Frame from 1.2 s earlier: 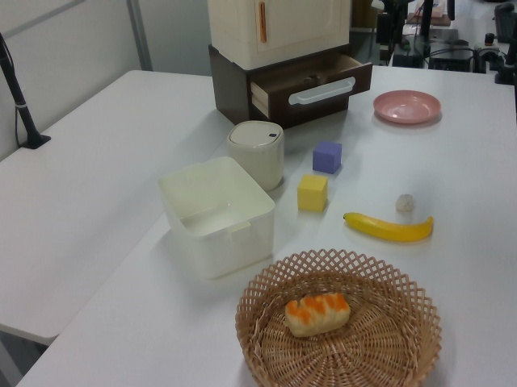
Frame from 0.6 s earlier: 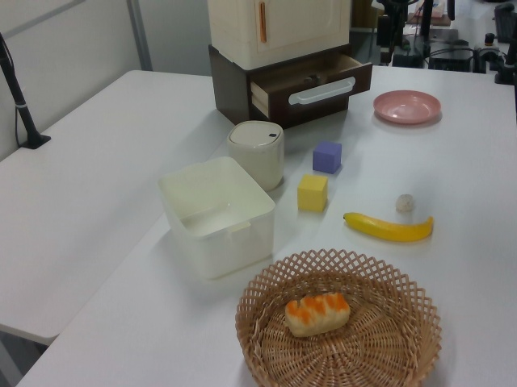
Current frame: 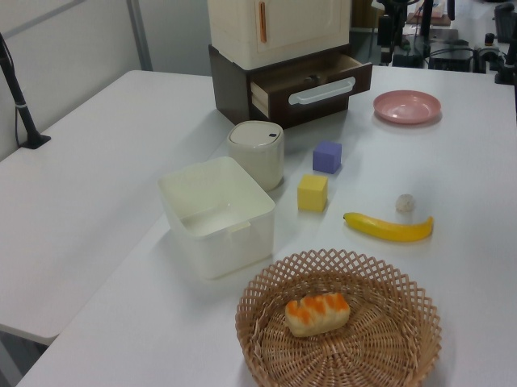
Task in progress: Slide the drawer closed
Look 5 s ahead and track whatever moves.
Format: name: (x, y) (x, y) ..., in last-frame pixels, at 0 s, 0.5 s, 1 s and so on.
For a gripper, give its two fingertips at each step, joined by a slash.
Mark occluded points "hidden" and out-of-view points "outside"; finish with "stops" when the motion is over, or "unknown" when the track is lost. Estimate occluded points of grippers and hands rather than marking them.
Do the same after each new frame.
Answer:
dark brown drawer with white handle: (310, 84) (310, 84) (310, 84) (310, 84) (310, 84) (310, 84) (310, 84) (310, 84) (306, 80) (300, 75) (295, 70)
gripper: (396, 45)/(386, 61) (395, 50)/(387, 62) (391, 59)/(391, 60) (391, 61)/(391, 61) (389, 67)/(389, 67) (366, 91)/(366, 91) (342, 116)/(342, 117) (328, 119)/(328, 119) (317, 110)/(317, 110) (311, 103)/(311, 103) (300, 98)/(300, 98)

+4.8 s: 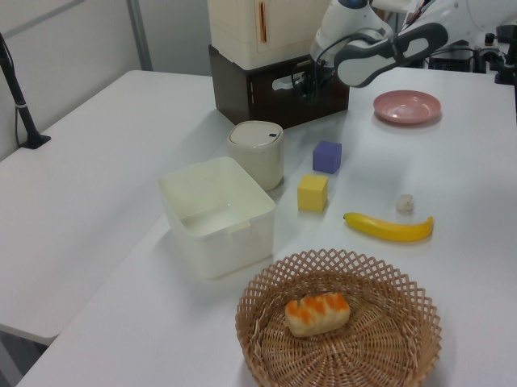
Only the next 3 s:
gripper: (304, 99)/(304, 99) (299, 98)/(299, 98) (299, 100)/(299, 100) (310, 98)/(310, 98) (343, 87)/(342, 87) (373, 67)/(372, 67) (387, 53)/(383, 63)

